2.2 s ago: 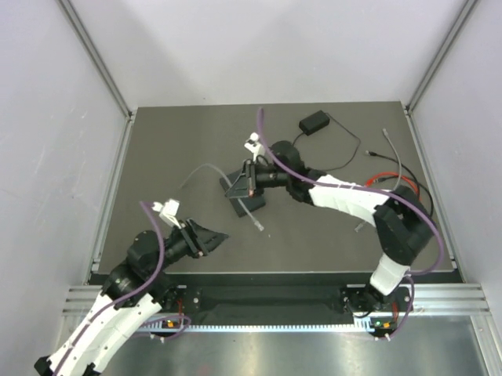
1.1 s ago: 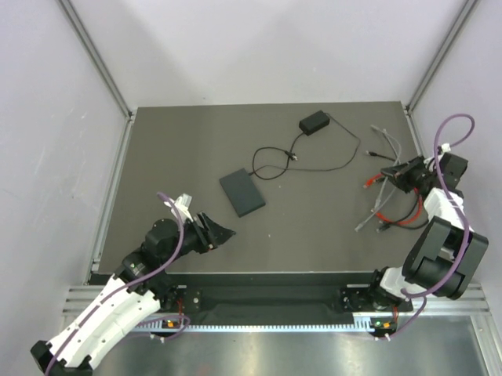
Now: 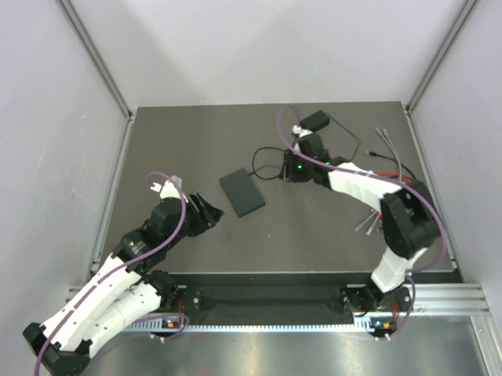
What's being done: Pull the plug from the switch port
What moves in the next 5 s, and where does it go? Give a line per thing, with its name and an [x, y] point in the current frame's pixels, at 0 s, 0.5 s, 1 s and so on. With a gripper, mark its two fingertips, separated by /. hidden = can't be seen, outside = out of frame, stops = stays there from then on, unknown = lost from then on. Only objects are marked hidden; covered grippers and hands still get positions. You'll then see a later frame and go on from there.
black network switch: [242, 193] [242, 193] [233, 198] [221, 207] stops
robot's left gripper: [209, 219]/[222, 212] [205, 223]/[217, 216] [204, 224]/[216, 216] [209, 220]/[222, 213] [208, 200]/[213, 197] [208, 199]/[217, 195] [221, 202]/[223, 201] [224, 205]/[225, 204] [224, 210]/[226, 209] [224, 210]/[225, 209] [228, 197]/[230, 195]
robot's right gripper: [282, 176]/[290, 176] [252, 181]/[261, 181] [242, 195]/[247, 194] [238, 206]/[246, 206] [243, 189]/[246, 191] [243, 192]/[245, 194] [241, 191]/[243, 195] [240, 194]/[242, 197] [242, 193]/[243, 195] [239, 189]/[239, 190] [238, 188]/[238, 188]

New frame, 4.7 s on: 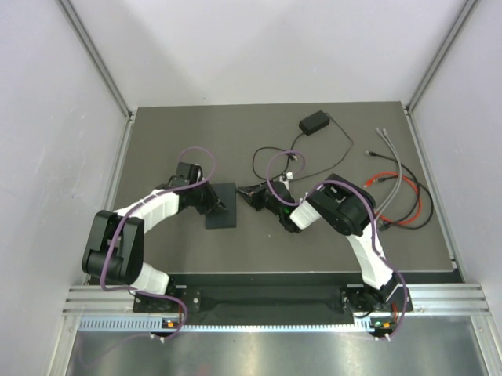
black network switch: [221, 206] [221, 204] [221, 204] [223, 207] [227, 211] [231, 217] stops
black power adapter with cord: [305, 143] [305, 143] [305, 143] [305, 143] [305, 143] [307, 143] [307, 143] [308, 139] [298, 134] [268, 155] [266, 161]
robot's left gripper: [225, 209]/[226, 208] [231, 184]/[233, 181] [239, 172]/[239, 172] [235, 183]/[235, 183] [235, 187]/[235, 187] [230, 189]/[230, 189] [229, 185]/[229, 185] [225, 175]/[230, 175] [204, 181]/[210, 179] [202, 188]/[208, 185] [208, 192]/[213, 190]
robot's right gripper: [239, 189]/[239, 189] [238, 187]/[238, 187] [238, 188]/[238, 188] [238, 188]/[238, 188] [242, 190]/[242, 190] [249, 188]/[249, 189] [255, 184]/[255, 184] [262, 162]/[262, 162] [217, 142]/[217, 143] [201, 111]/[201, 111] [235, 142]/[236, 143]

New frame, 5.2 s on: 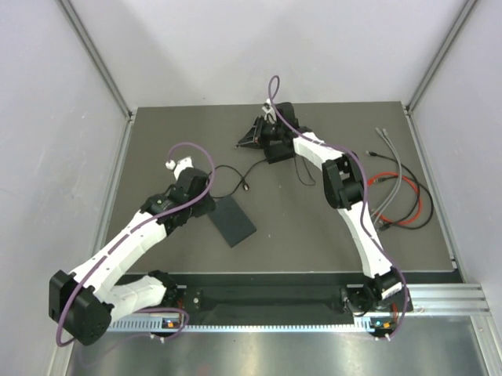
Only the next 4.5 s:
black network switch: [231, 221] [231, 221] [231, 221] [231, 221] [231, 221] [231, 221] [231, 222] [236, 226] [257, 223] [268, 222]
black power adapter with cord: [267, 163] [266, 163] [265, 163] [265, 162] [262, 154] stops
robot's left gripper: [209, 205]/[213, 203] [209, 212]/[214, 210] [210, 213]/[215, 211] [209, 213]/[214, 211] [201, 209]/[206, 207] [203, 202]/[203, 202] [206, 208]/[206, 208] [211, 217]/[211, 217] [231, 228]/[231, 228] [243, 230]/[243, 230]
robot's right gripper: [239, 144]/[241, 145] [253, 148]/[262, 153] [267, 160]/[282, 157] [272, 170]/[286, 167] [265, 148]/[280, 144] [279, 191]/[279, 191] [254, 239]/[254, 239] [254, 242]/[254, 242] [282, 231]/[282, 231] [296, 221]/[298, 221]

